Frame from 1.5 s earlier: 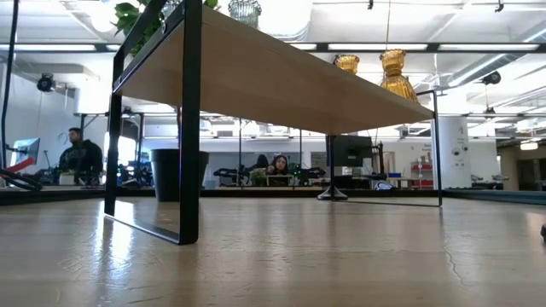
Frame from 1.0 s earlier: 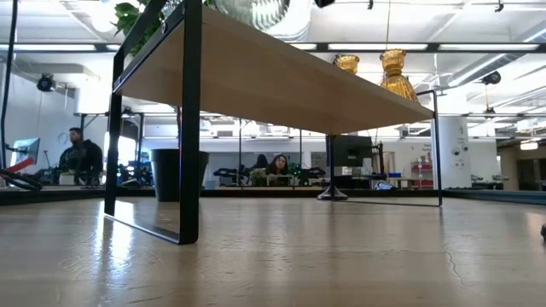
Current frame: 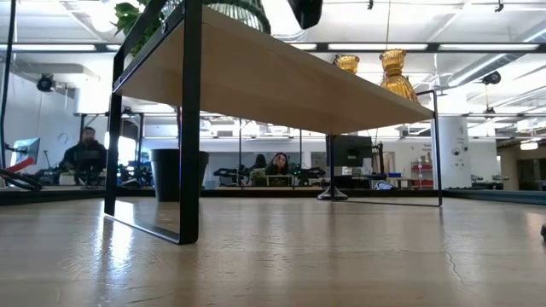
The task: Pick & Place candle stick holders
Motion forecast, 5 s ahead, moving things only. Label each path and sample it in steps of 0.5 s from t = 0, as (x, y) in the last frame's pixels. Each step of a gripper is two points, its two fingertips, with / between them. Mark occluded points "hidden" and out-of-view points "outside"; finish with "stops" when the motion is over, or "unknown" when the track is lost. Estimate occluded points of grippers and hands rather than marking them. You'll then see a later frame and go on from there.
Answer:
robot's right gripper: outside outside outside/(213, 1) outside/(215, 10) outside/(217, 15) outside/(221, 0) outside outside outside outside outside

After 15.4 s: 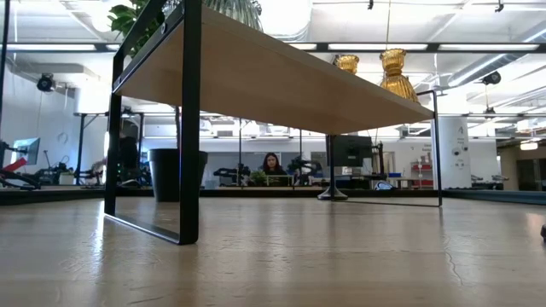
robot's left gripper: outside outside (229, 1)/outside (216, 1)/outside (205, 8)/outside (135, 19)/(140, 1) (130, 17)/(136, 1) (133, 16)/outside stops

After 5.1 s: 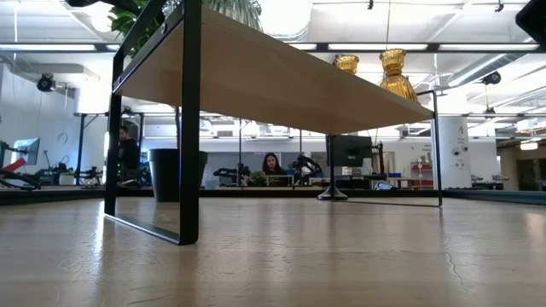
tall black candlestick holder: (533, 21) (476, 26) (389, 26) (315, 25) (298, 25) stops
robot's right gripper: outside outside outside outside outside (288, 5)/(288, 5) (287, 9)/(287, 10) (286, 5)/(287, 11) (286, 6)/(286, 7) outside/(284, 0) (286, 5)/(286, 6)

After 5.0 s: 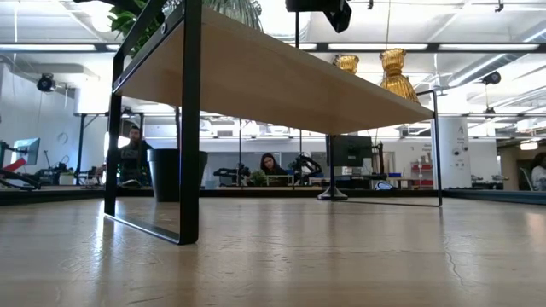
robot's left gripper: (135, 18)/(141, 6) (135, 18)/(141, 6) (135, 18)/(141, 6) (136, 18)/(142, 6) outside (103, 11)/outside outside (111, 26)/(85, 5) (118, 48)/(97, 28) stops
robot's right gripper: (286, 5)/(286, 6) (286, 4)/(287, 12) outside/(291, 16) outside outside outside/(424, 2) (386, 48)/(390, 49) (370, 81)/(371, 82) (359, 116)/(360, 117) (354, 137)/(354, 138) (345, 150)/(344, 151)

